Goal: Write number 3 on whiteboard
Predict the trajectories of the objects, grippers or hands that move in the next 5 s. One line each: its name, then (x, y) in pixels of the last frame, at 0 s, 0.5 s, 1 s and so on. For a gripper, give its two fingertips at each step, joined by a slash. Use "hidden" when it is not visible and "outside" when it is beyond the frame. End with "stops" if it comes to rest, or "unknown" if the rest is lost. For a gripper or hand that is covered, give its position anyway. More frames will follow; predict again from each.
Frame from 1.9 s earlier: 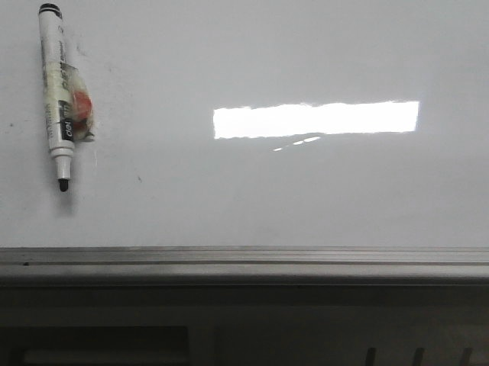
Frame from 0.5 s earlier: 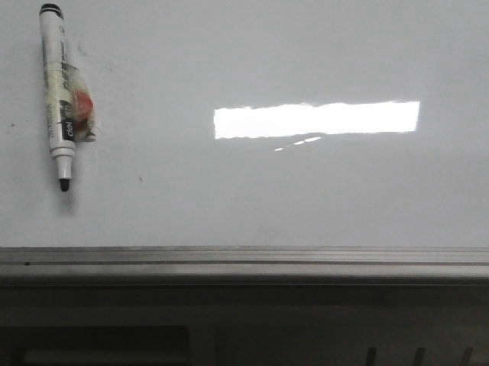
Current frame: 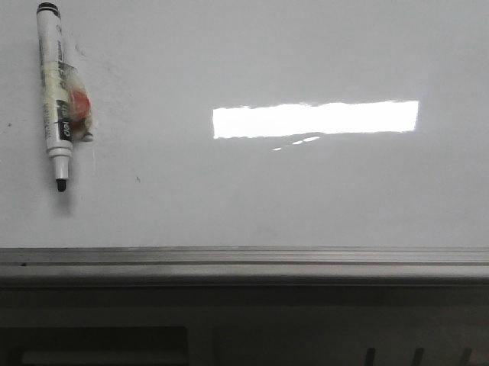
white marker with taped red magnet: (57, 98) (57, 98) (57, 98) (57, 98) (57, 98) (57, 98) (80, 85) (128, 99) (214, 131) (228, 146) (233, 143)
left gripper: outside outside outside outside (32, 128)/(0, 126) (101, 138)/(55, 145) (102, 141)/(86, 136) (133, 175)/(119, 163) (180, 224)/(170, 192) (192, 222)/(184, 184) (186, 206)/(180, 161)
right gripper: outside outside outside outside outside outside outside outside (484, 65)/(487, 88) (326, 100)/(341, 116) (237, 110)/(256, 122)

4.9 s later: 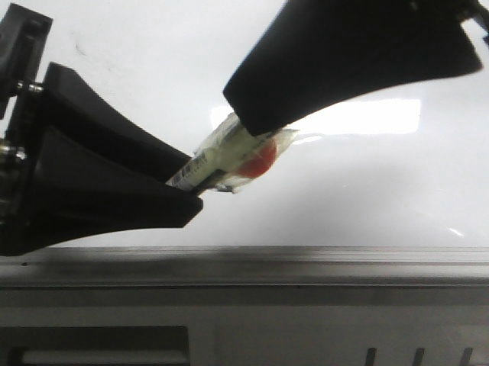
white marker with taped red magnet: (235, 148) (228, 123) (203, 49) (214, 32) (226, 15) (231, 26) (228, 62) (195, 137) (171, 111) (153, 90) (149, 91)
left gripper: (195, 213)/(189, 171) (153, 181)/(140, 123) (79, 100)/(56, 40) outside outside outside outside outside outside (125, 188)/(103, 124) (125, 175)/(108, 137)
right gripper: (239, 114)/(258, 126) (228, 94)/(248, 107) (203, 17)/(224, 29) outside outside outside (224, 27)/(246, 37) (180, 111)/(208, 114) (156, 77)/(187, 85) (135, 52)/(169, 62) (131, 56)/(168, 66)

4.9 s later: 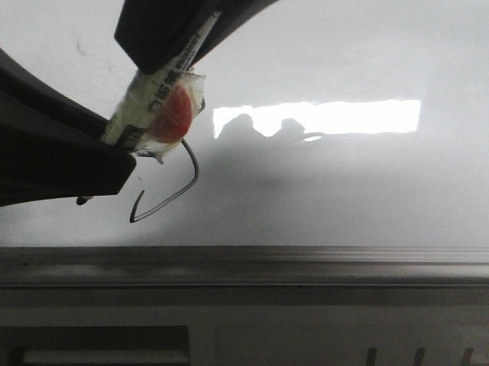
white marker with taped red magnet: (154, 89) (127, 97) (100, 106) (69, 113) (42, 115) (36, 113) stops
left gripper: (128, 175)/(111, 136) (112, 175)/(95, 145) (95, 174)/(78, 153) (77, 169)/(57, 160) (66, 163)/(39, 165) (69, 165)/(37, 169) outside outside outside outside outside

